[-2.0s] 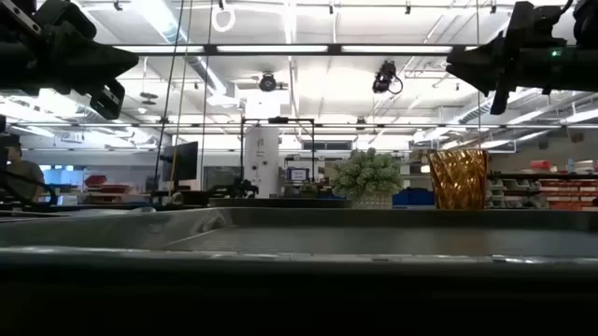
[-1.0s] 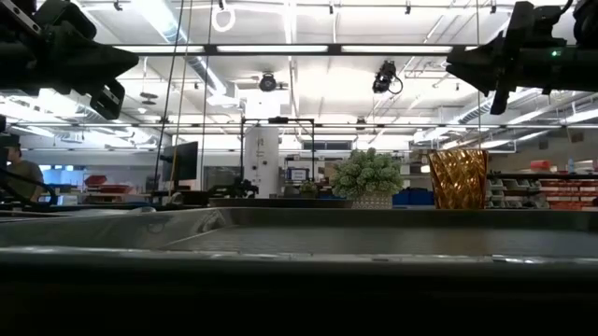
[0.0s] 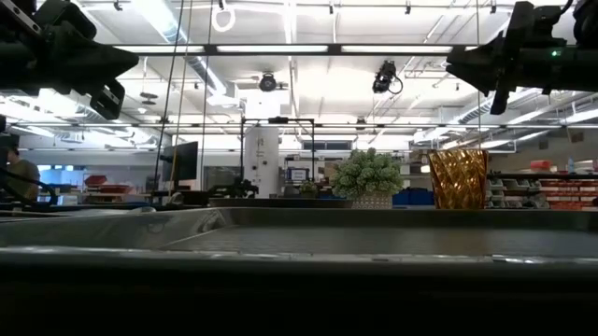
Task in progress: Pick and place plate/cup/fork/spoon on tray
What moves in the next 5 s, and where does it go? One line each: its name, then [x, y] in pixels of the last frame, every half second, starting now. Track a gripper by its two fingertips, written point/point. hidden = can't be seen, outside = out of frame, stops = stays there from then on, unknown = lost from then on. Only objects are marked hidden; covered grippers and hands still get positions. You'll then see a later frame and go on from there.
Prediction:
amber textured cup: [458, 182] [458, 182] [458, 182] [458, 182] [458, 182] [458, 182] [458, 182] [450, 181] [429, 179] [421, 178] [421, 178]
robot's left gripper: [135, 58]/[134, 58] outside [164, 52]/[164, 51] [186, 64]/[186, 64] [240, 73]/[241, 71] [290, 96]/[293, 90] [348, 129]/[351, 126] [375, 153]/[379, 151] [377, 147]/[380, 149] [397, 113]/[396, 117] [414, 130]/[411, 134]
robot's right gripper: [447, 62]/[446, 69] [448, 56]/[448, 64] [442, 80]/[444, 86] [429, 86]/[432, 90] [434, 119]/[439, 121] [449, 148]/[455, 149] [476, 163]/[482, 164] [461, 174]/[467, 175] [435, 184]/[440, 186] [436, 169]/[440, 171] [455, 151]/[460, 153]

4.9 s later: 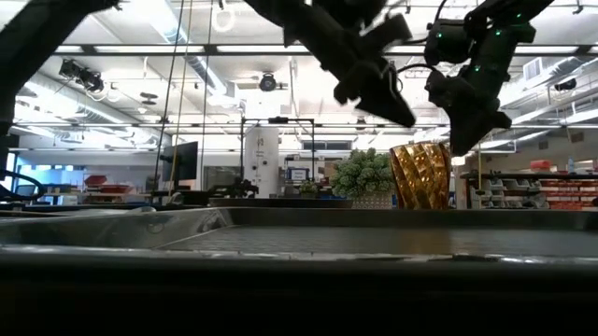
amber textured cup: [421, 178] [421, 178] [415, 178] [423, 164] [459, 146] [508, 139] [515, 154] [519, 161] [522, 168] [528, 169] [528, 169]
robot's left gripper: [413, 125]/[411, 128] [410, 142]/[407, 146] [408, 155]/[405, 159] [409, 136]/[409, 136] [446, 108]/[446, 107] [521, 61]/[521, 60] [508, 107]/[508, 107] [490, 124]/[490, 124] [512, 102]/[512, 103] [506, 71]/[505, 73] [445, 116]/[442, 114]
robot's right gripper: [454, 153]/[459, 156] [451, 148]/[456, 151] [448, 147]/[453, 150] [446, 146]/[450, 149] [448, 149]/[452, 151] [452, 151]/[455, 152] [448, 150]/[450, 151] [445, 149]/[447, 150] [445, 149]/[447, 150] [444, 148]/[447, 149] [440, 147]/[443, 148]

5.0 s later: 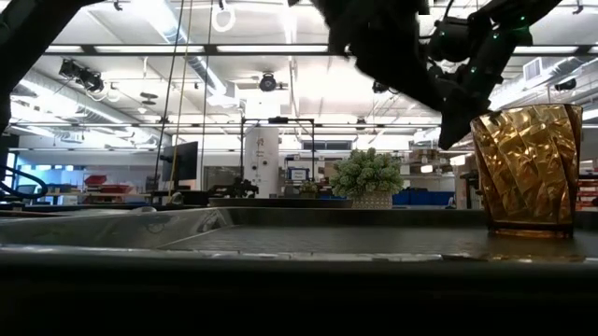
amber textured cup: [528, 169] [528, 169] [528, 169] [533, 171] [537, 173] [540, 174] [543, 174] [547, 174] stops
robot's left gripper: [445, 116]/[442, 114] [480, 167]/[482, 169] [523, 160]/[530, 161] [509, 164]/[515, 165] [509, 158]/[517, 162] [501, 154]/[510, 158] [499, 137]/[509, 140] [466, 139]/[474, 141] [408, 144]/[412, 148] [354, 140]/[359, 145] [309, 117]/[315, 115]
robot's right gripper: [440, 147]/[443, 148] [437, 145]/[440, 147] [437, 145]/[439, 146] [437, 145]/[439, 146] [437, 145]/[439, 146] [437, 145]/[439, 146] [437, 145]/[439, 146] [437, 145]/[439, 146] [427, 140]/[430, 142] [397, 118]/[399, 119] [393, 114]/[395, 115]

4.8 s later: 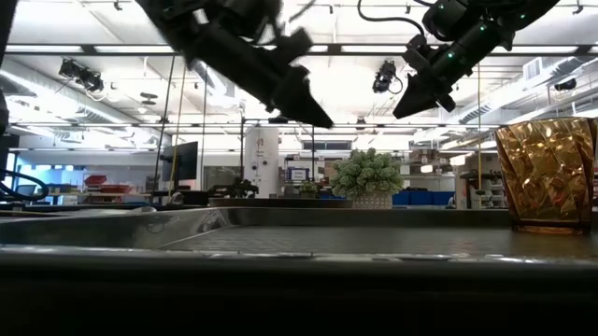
dark round plate: [280, 207] [280, 207] [280, 207] [280, 207] [280, 207] [278, 206] [276, 199] [277, 191] [292, 176] [368, 174] [414, 191]
robot's left gripper: [327, 123]/[332, 123] [291, 128]/[297, 125] [248, 170]/[256, 166] [227, 186]/[235, 182] [216, 203]/[228, 198] [218, 210]/[226, 206] [223, 207]/[224, 207] [241, 184]/[241, 184] [263, 174]/[264, 174] [304, 168]/[304, 168] [360, 190]/[361, 189]
robot's right gripper: [393, 114]/[395, 115] [392, 113]/[394, 114] [390, 110]/[391, 112] [385, 105]/[386, 107] [384, 104]/[385, 105] [383, 102]/[384, 104] [383, 102]/[384, 104] [383, 102]/[384, 104] [385, 105]/[386, 107] [389, 108]/[391, 110] [392, 106]/[392, 108]

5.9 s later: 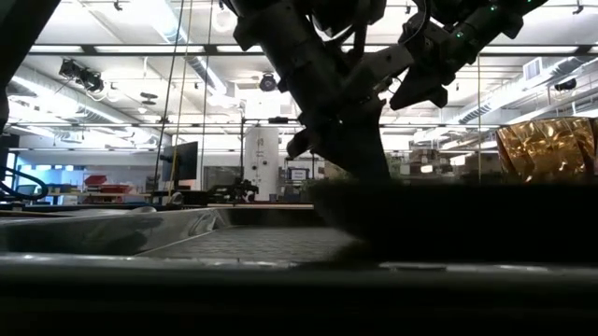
dark round plate: [495, 222] [495, 217] [495, 217] [509, 218] [527, 218] [545, 218] [556, 217] stops
robot's left gripper: [380, 184]/[389, 179] [336, 157]/[338, 156] [286, 179]/[277, 178] [315, 218]/[311, 221] [362, 197]/[362, 199] [381, 186]/[382, 188] [290, 170]/[287, 175] [237, 152]/[234, 160] [215, 147]/[220, 150] [197, 161]/[205, 161] [194, 157]/[205, 156]
robot's right gripper: [392, 104]/[392, 107] [391, 104]/[392, 107] [390, 102]/[391, 105] [389, 101]/[390, 104] [389, 101]/[390, 104] [389, 101]/[390, 104] [389, 100]/[390, 103] [388, 98]/[388, 101] [370, 80]/[371, 82] [362, 64]/[362, 65] [359, 56]/[359, 57]

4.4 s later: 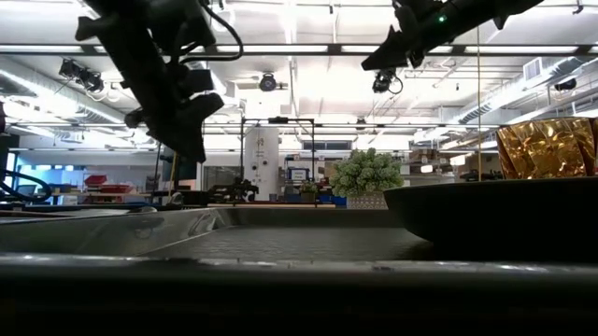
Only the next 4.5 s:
robot's left gripper: [197, 161]/[205, 161] [195, 160]/[205, 159] [187, 152]/[198, 151] [179, 169]/[200, 167] [175, 173]/[196, 170] [176, 174]/[194, 171] [179, 171]/[199, 167] [179, 171]/[199, 167] [174, 187]/[194, 183] [174, 220]/[194, 217]
robot's right gripper: [363, 66]/[363, 67] [360, 55]/[360, 56] [341, 69]/[342, 70] [342, 70]/[342, 70] [340, 64]/[340, 64] [340, 66]/[341, 66] [341, 69]/[342, 69] [340, 71]/[340, 71] [337, 63]/[337, 63] [335, 56]/[335, 57]

